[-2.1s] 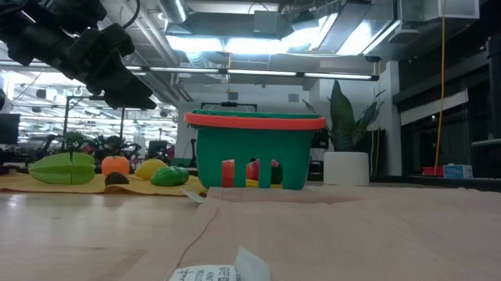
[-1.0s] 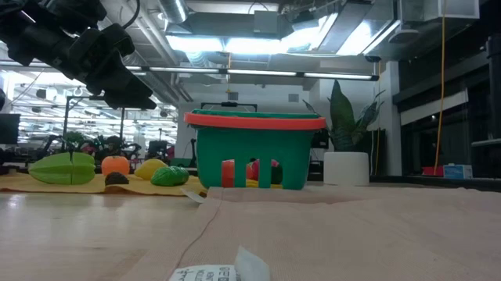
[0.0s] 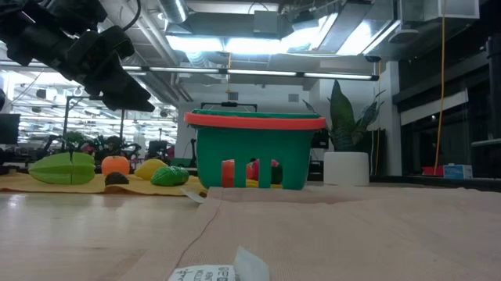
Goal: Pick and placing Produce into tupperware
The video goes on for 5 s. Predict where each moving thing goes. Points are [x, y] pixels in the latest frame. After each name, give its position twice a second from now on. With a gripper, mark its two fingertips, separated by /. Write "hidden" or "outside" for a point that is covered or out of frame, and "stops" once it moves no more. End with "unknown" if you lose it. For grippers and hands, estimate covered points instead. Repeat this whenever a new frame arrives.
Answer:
robot's right gripper: outside outside outside outside outside outside outside outside outside outside/[499, 81] [430, 84]/[431, 89]

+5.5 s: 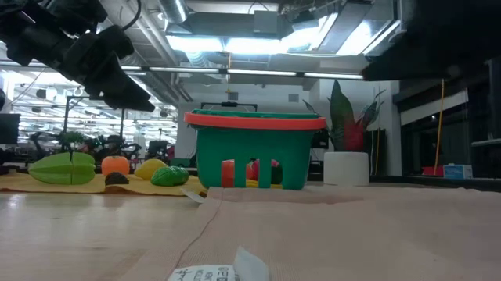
small red berry: [354, 136] [339, 180] [338, 183] stops
robot's left gripper: [154, 110]/[149, 100] [149, 116]/[143, 108] [148, 115]/[136, 106] [143, 110]/[124, 99] stops
robot's right gripper: [365, 79]/[367, 80] [334, 68]/[335, 68] [339, 122]/[339, 122] [354, 129]/[355, 129] [350, 85]/[350, 85] [344, 120]/[344, 120] [344, 124]/[348, 129] [336, 116]/[351, 136] [327, 148]/[344, 162] [322, 141]/[338, 153] [320, 165]/[337, 171]

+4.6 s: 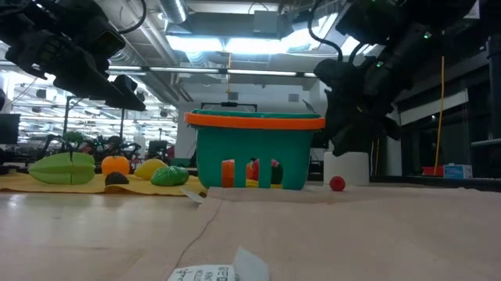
small red berry: [337, 183] [334, 183] [330, 183] [329, 183] [329, 183] [329, 183] [327, 183] [326, 182] [325, 182] [323, 181] [330, 181]
green basket with orange rim: [254, 149] [248, 149] [242, 149] [240, 149] [240, 149] [240, 149] [240, 149] [240, 149] [240, 150] [240, 151] [244, 150]
robot's right gripper: [320, 146]/[336, 156] [321, 170]/[338, 173] [316, 170]/[334, 174] [306, 156]/[323, 161] [325, 157]/[325, 157] [311, 160]/[311, 160] [318, 186]/[318, 186] [335, 187]/[335, 187] [317, 175]/[317, 175] [307, 166]/[307, 166] [319, 177]/[319, 177]

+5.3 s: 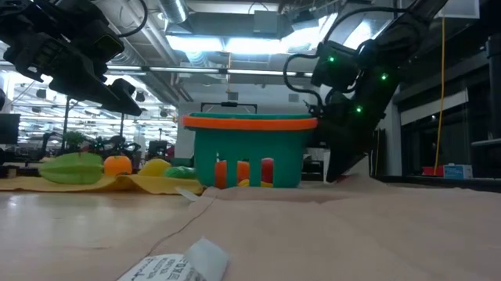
robot's right gripper: [333, 185]/[333, 185] [320, 156]/[320, 156] [357, 156]/[357, 156] [358, 177]/[358, 177] [357, 191]/[357, 191] [347, 173]/[347, 173] [343, 168]/[343, 167] [341, 167]/[342, 162] [339, 169]/[337, 168] [329, 153]/[327, 155] [340, 161]/[334, 159]

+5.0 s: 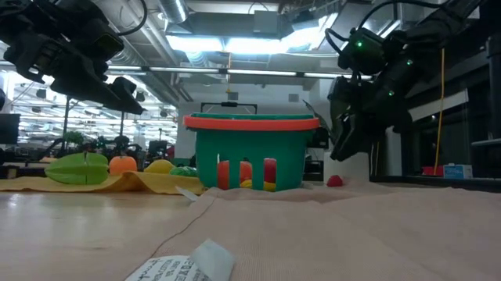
small red berry: [335, 183] [335, 183] [335, 183] [335, 183] [335, 183] [334, 181] [325, 172] [316, 163] [315, 128] [301, 96] [286, 79]
plant in white pot: [346, 140] [346, 140] [346, 140] [346, 140] [346, 140] [346, 140] [346, 140] [346, 140] [354, 140] stops
robot's right gripper: [340, 161]/[334, 159] [338, 174]/[332, 171] [340, 178]/[334, 175] [342, 188]/[336, 184] [339, 190]/[333, 186] [338, 189]/[334, 186] [330, 182]/[328, 180] [321, 166]/[320, 166] [314, 131]/[314, 132] [301, 97]/[300, 99] [290, 79]/[287, 82]

